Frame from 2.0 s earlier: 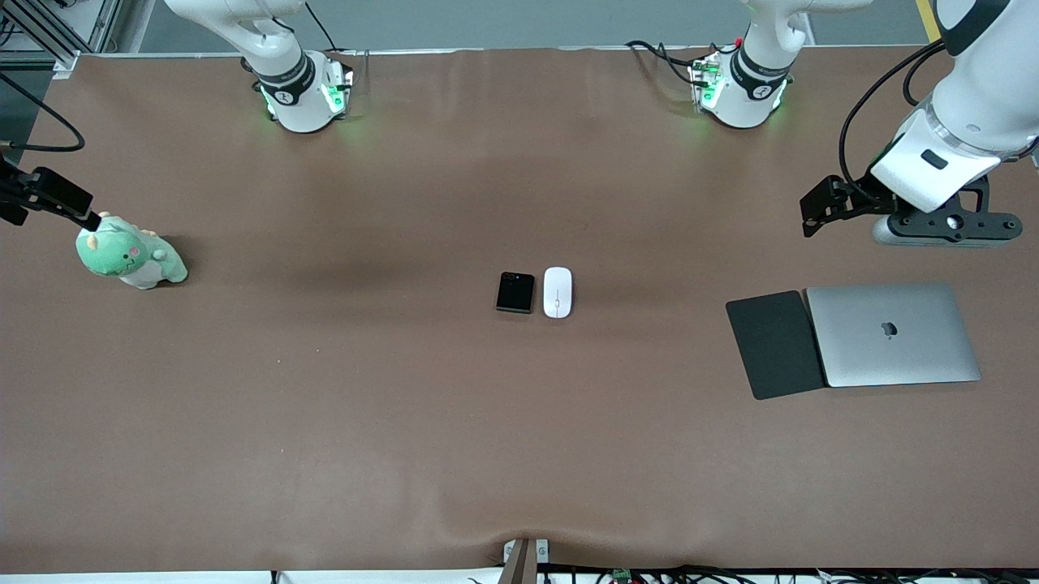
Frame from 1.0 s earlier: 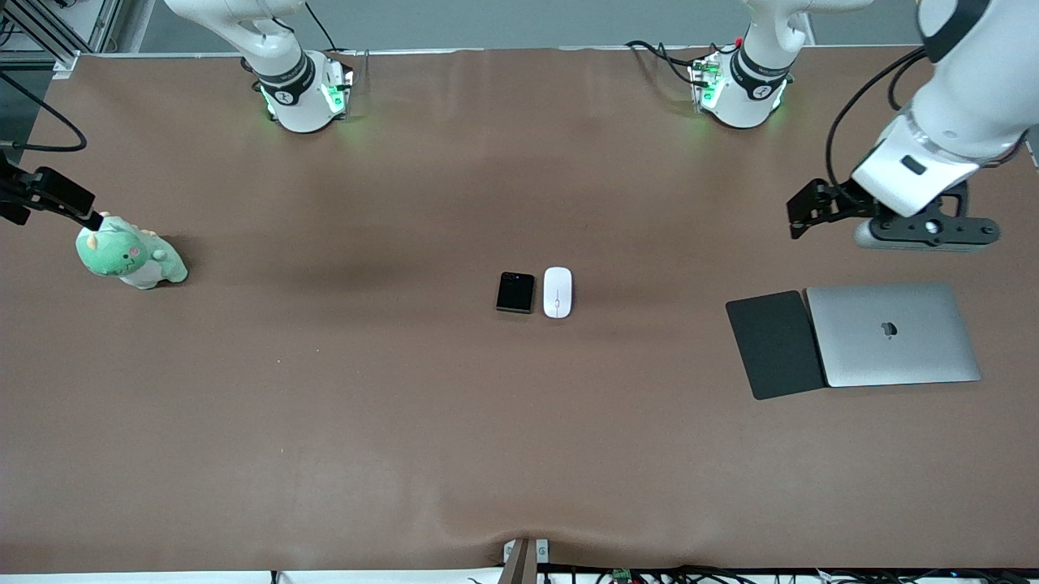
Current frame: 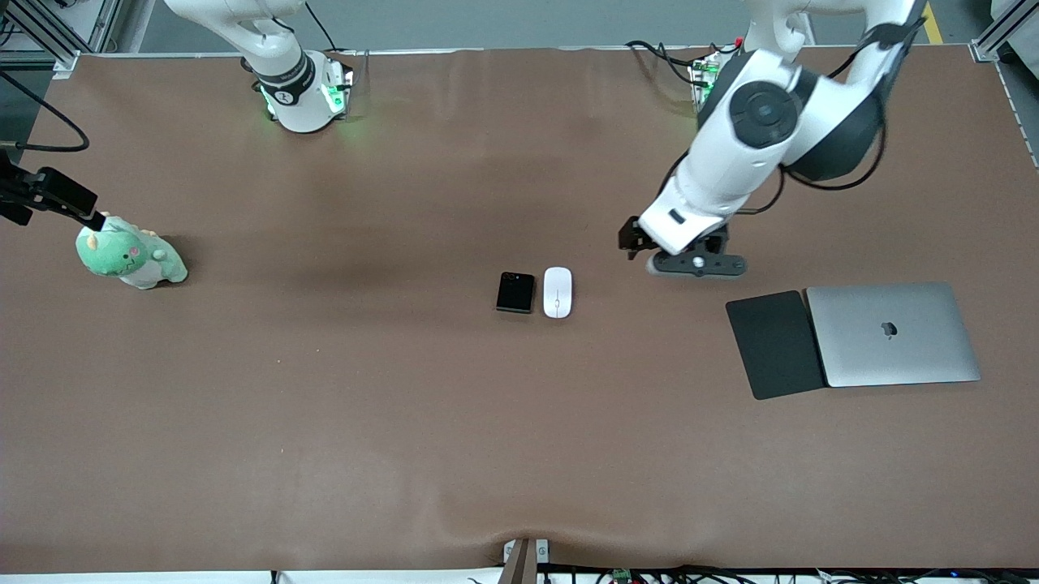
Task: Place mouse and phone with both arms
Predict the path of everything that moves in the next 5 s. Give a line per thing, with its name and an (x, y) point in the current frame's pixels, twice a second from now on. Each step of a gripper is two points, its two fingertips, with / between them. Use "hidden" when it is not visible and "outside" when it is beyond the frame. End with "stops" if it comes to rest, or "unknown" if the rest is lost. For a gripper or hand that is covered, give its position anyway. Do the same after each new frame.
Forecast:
robot's left gripper: (632, 256)/(685, 258) (584, 272)/(631, 271) (565, 278)/(608, 276) (551, 295)/(593, 293) (545, 299)/(587, 297) (540, 299)/(581, 297) (537, 296)/(578, 295) (540, 296)/(575, 295) (545, 296)/(571, 295) (557, 305)/(584, 302) (623, 314)/(651, 310)
robot's right gripper: (32, 220)/(100, 225) (32, 220)/(100, 225) (32, 220)/(100, 225) (32, 220)/(100, 225) (33, 220)/(100, 225) (33, 220)/(101, 225) (33, 220)/(101, 225) (33, 220)/(101, 225) (33, 220)/(101, 225) (36, 221)/(104, 225) (107, 221)/(171, 219)

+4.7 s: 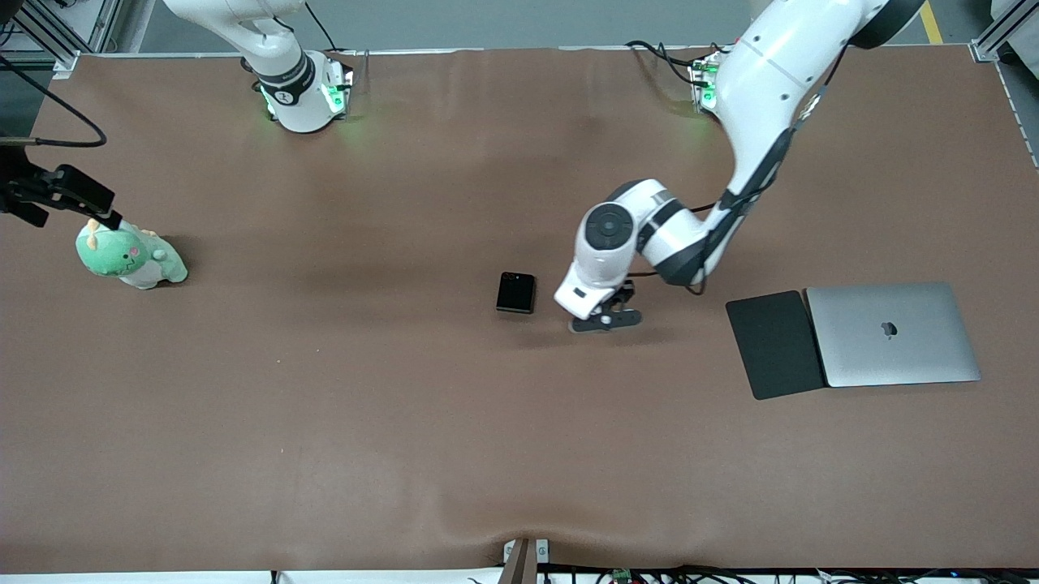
small black phone: (515, 292) (515, 292) (515, 292) (515, 292) hidden hidden hidden hidden hidden (411, 305) (300, 309)
robot's left gripper: (579, 310)/(606, 306) (653, 317)/(682, 314) (734, 326)/(764, 324) (762, 333)/(792, 332) (765, 343)/(793, 342) (757, 347)/(784, 347) (761, 346)/(789, 346) (765, 350)/(808, 350) (776, 352)/(826, 353) (778, 346)/(831, 348) (767, 331)/(822, 331)
robot's right gripper: (49, 222)/(117, 224) (182, 227)/(245, 223) (362, 273)/(417, 275) (459, 280)/(506, 285) (487, 289)/(530, 292) (493, 289)/(534, 292) (496, 291)/(536, 294) (502, 291)/(536, 293) (479, 297)/(515, 302) (385, 302)/(425, 311) (276, 299)/(319, 307)

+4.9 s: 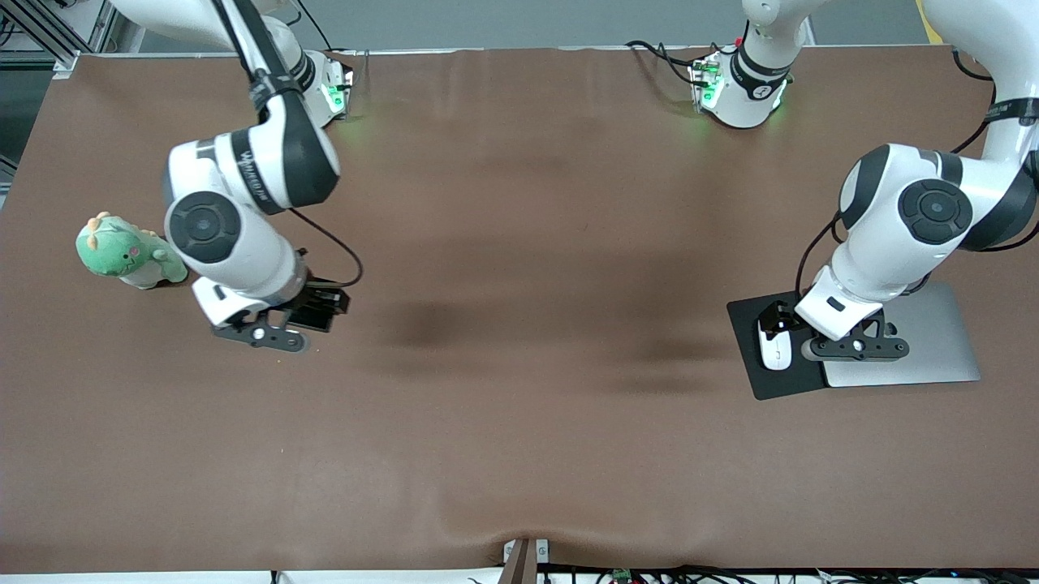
small black phone: (313, 310) (240, 306) (184, 301) (204, 290) (216, 283) (222, 277) stops
robot's left gripper: (771, 336)/(825, 336) (767, 307)/(826, 307) (775, 253)/(839, 253) (759, 232)/(823, 234) (771, 226)/(834, 231) (788, 226)/(853, 231) (788, 224)/(853, 229) stops
robot's right gripper: (292, 300)/(334, 308) (201, 304)/(244, 309) (170, 298)/(208, 300) (187, 290)/(222, 290) (201, 282)/(235, 281) (202, 278)/(235, 278) (209, 273)/(241, 273) (209, 274)/(241, 275) (198, 276)/(238, 276) (134, 281)/(183, 279) (109, 280)/(168, 277)

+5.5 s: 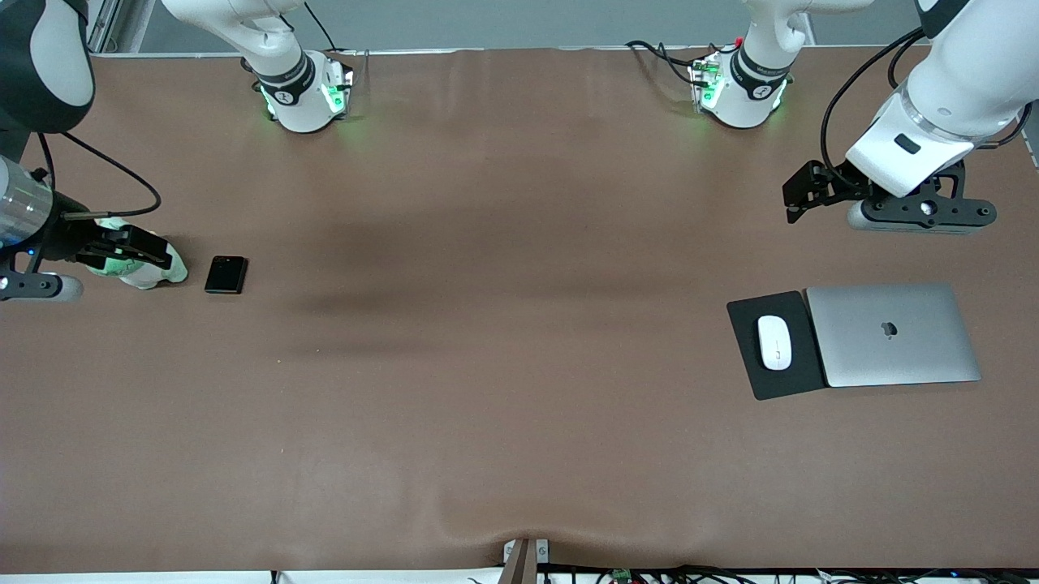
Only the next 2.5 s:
robot's right gripper: (106, 263)/(166, 263) (69, 248)/(132, 249) (45, 230)/(111, 231) (37, 228)/(103, 231) stops

